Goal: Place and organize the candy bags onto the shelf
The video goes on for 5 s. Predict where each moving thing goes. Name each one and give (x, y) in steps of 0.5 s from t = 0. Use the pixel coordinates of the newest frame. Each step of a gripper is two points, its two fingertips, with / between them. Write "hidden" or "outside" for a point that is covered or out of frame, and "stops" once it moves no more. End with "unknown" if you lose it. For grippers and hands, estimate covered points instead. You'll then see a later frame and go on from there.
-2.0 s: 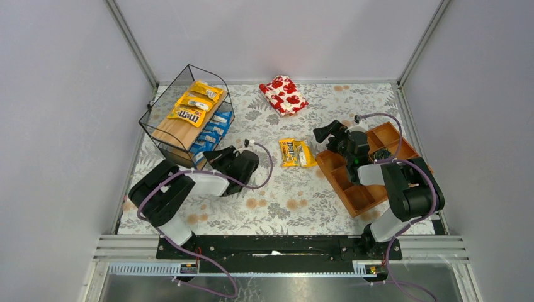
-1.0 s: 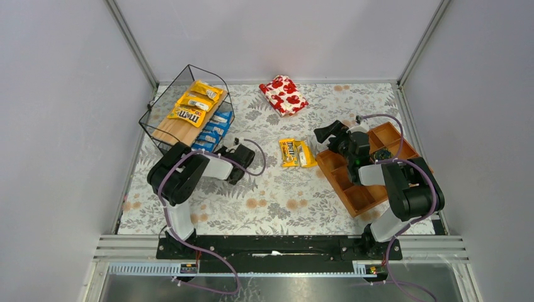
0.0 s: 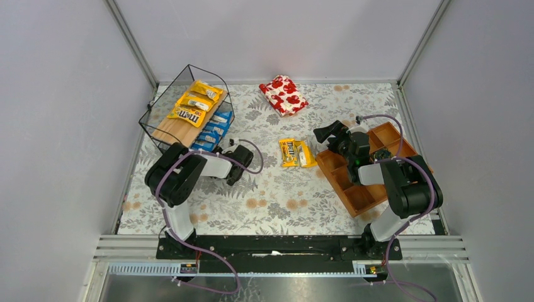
yellow M&M's candy bag: (289, 153) (289, 153) (289, 153) (289, 153) (289, 153) (286, 156) (279, 160) stops
robot's left gripper: (195, 162)/(197, 165) (201, 159)/(210, 169) (229, 147)/(249, 155) (242, 142)/(264, 146) (234, 137)/(258, 141) (230, 139)/(254, 143) (229, 142)/(253, 143) (237, 155)/(256, 151) (255, 159)/(268, 154) (259, 159)/(270, 154) (267, 159)/(274, 155)
robot's right gripper: (315, 130)/(328, 138) (315, 130)/(329, 137) (313, 130)/(327, 137) (289, 131)/(307, 132) (280, 138)/(298, 139) (270, 144)/(289, 144) (254, 152)/(268, 150) (262, 148)/(277, 145) (270, 145)/(282, 144) (282, 155)/(291, 155) (282, 156)/(290, 158)

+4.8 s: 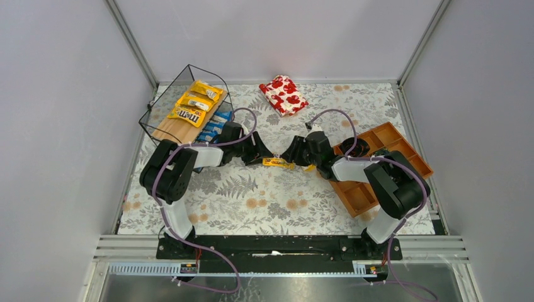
yellow M&M's candy bag: (279, 161) (279, 161) (269, 145) (257, 128) hidden hidden (180, 118) (178, 121) (176, 124) stops
robot's left gripper: (264, 160)/(273, 155) (270, 159)/(273, 157) (267, 150)/(267, 150) (227, 104)/(227, 104) (166, 111)/(166, 111) (173, 117)/(173, 117) (175, 120)/(175, 120) (177, 123)/(177, 123) (182, 123)/(182, 123) (182, 126)/(188, 126) (183, 123)/(203, 123)
robot's right gripper: (282, 155)/(291, 157) (282, 155)/(290, 157) (282, 152)/(299, 154) (288, 149)/(306, 151) stops

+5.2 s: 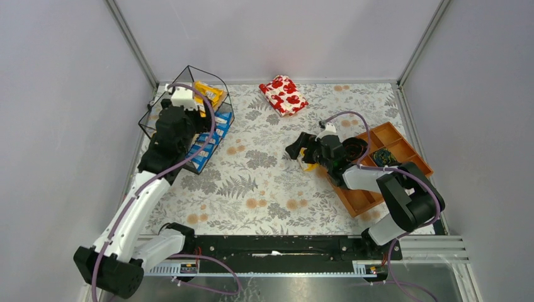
yellow candy bag with white label: (307, 159) (304, 158) (296, 158) (287, 162) (284, 164) (284, 163) (283, 163) (283, 163) (283, 162) (279, 158) (258, 143)
robot's left gripper: (188, 110)/(213, 111) (217, 116)/(237, 122) (227, 133)/(244, 135) (250, 157)/(260, 152) (263, 167)/(269, 161) (264, 169)/(270, 163) (267, 172)/(274, 165) (272, 168)/(276, 161) (275, 164)/(277, 159) (271, 155)/(273, 153) (250, 139)/(253, 138)
robot's right gripper: (287, 148)/(304, 151) (286, 142)/(305, 146) (266, 153)/(282, 151) (271, 159)/(287, 155) (287, 152)/(299, 154) (284, 151)/(290, 152) (284, 153)/(289, 155) (284, 153)/(289, 155) (285, 152)/(290, 154) (280, 150)/(293, 155) (285, 148)/(300, 152)

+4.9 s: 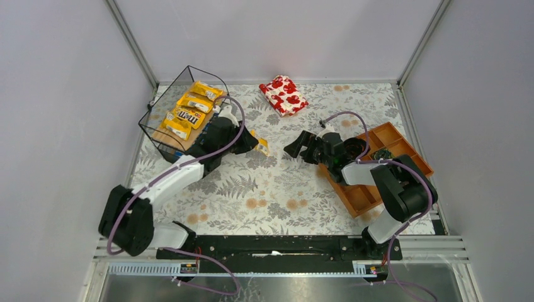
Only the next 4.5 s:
yellow candy bag with white label: (258, 143) hidden (171, 119) (170, 125) (168, 125) (166, 124) (165, 131) (163, 135) hidden hidden
robot's left gripper: (254, 142)/(257, 141) (209, 103)/(212, 103) (174, 116)/(177, 116) (168, 127)/(172, 128) (163, 124)/(165, 124) (161, 121)/(164, 121) (162, 121)/(171, 120) (168, 120)/(188, 120) (179, 100)/(204, 100) (208, 100)/(229, 108)
robot's right gripper: (285, 148)/(300, 152) (285, 148)/(300, 152) (285, 149)/(300, 153) (284, 148)/(299, 152) (285, 147)/(300, 151) (287, 146)/(301, 151) (288, 146)/(301, 151) (288, 146)/(301, 151) (287, 146)/(300, 151) (296, 138)/(312, 140)

